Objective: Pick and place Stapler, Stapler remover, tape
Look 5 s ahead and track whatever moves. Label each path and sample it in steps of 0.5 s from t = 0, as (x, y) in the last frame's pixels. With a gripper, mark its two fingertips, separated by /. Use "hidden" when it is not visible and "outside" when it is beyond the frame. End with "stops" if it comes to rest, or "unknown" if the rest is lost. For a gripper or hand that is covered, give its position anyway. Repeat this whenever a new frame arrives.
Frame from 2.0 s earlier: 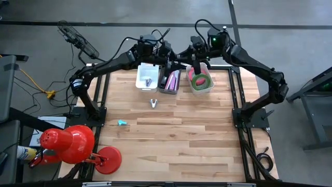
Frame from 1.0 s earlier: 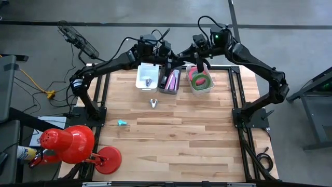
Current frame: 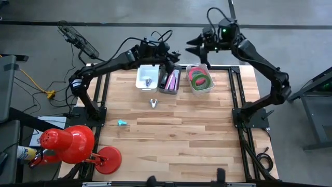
dark metal staple remover: (177, 54) (160, 65) hidden hidden (146, 84) (146, 84) hidden hidden hidden hidden hidden
robot's left gripper: (178, 57)/(179, 59) (154, 62)/(156, 63) (146, 74)/(148, 75) (146, 82)/(148, 82) (145, 83)/(149, 83) (145, 77)/(150, 78) (146, 82)/(151, 83) (148, 88)/(153, 90) (148, 90)/(155, 92) (150, 91)/(157, 93) (151, 91)/(157, 94)
robot's right gripper: (185, 50)/(186, 44) (195, 42)/(197, 37) (196, 42)/(198, 37) (196, 42)/(198, 37) (196, 43)/(199, 39) (196, 44)/(199, 40) (196, 46)/(199, 41) (199, 53)/(201, 48) (203, 77)/(204, 72) (204, 94)/(204, 91) (208, 92)/(208, 89)

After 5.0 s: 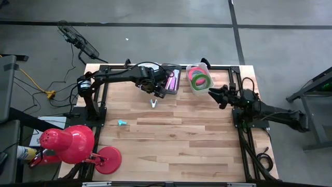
robot's left gripper: (151, 91)/(157, 94) (150, 91)/(157, 93) (151, 101)/(158, 102) (151, 104)/(158, 104) (150, 105)/(157, 106) (151, 101)/(158, 102) (152, 101)/(157, 101) (154, 103)/(156, 104) (156, 101)/(158, 102) (150, 79)/(152, 80) (144, 74)/(146, 75)
robot's right gripper: (208, 92)/(208, 89) (212, 89)/(213, 86) (211, 90)/(213, 86) (211, 91)/(213, 87) (211, 91)/(213, 87) (211, 92)/(213, 87) (211, 91)/(213, 87) (211, 90)/(213, 86) stops

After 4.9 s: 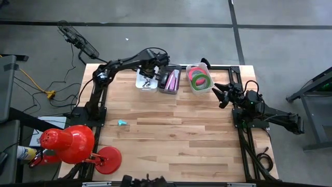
robot's left gripper: (145, 75)/(147, 76) (143, 74)/(145, 75) (143, 75)/(146, 75) (141, 72)/(147, 75) (138, 71)/(145, 75) (140, 80)/(147, 85) (134, 100)/(137, 107) (125, 115)/(126, 122) (122, 118)/(122, 125) stops

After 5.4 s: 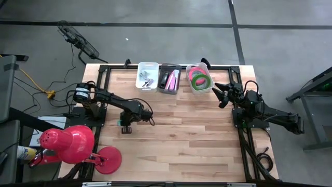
teal staple remover: (122, 123) (123, 122) (126, 122) hidden hidden hidden (149, 77) (150, 78) (151, 79) stops
robot's left gripper: (122, 122)/(122, 123) (122, 122)/(122, 123) (128, 120)/(128, 122) (136, 102)/(137, 103) (147, 77)/(149, 77) (150, 72)/(151, 72) (151, 75)/(152, 75) (150, 75)/(153, 75) (150, 70)/(154, 72) (161, 69)/(164, 72) (165, 82)/(167, 86)

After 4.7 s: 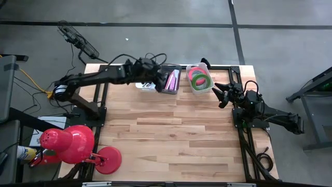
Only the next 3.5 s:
robot's left gripper: (163, 74)/(166, 77) (160, 84)/(162, 88) (148, 90)/(148, 93) (139, 98)/(138, 102) (136, 99)/(135, 104) (132, 98)/(132, 101) stops

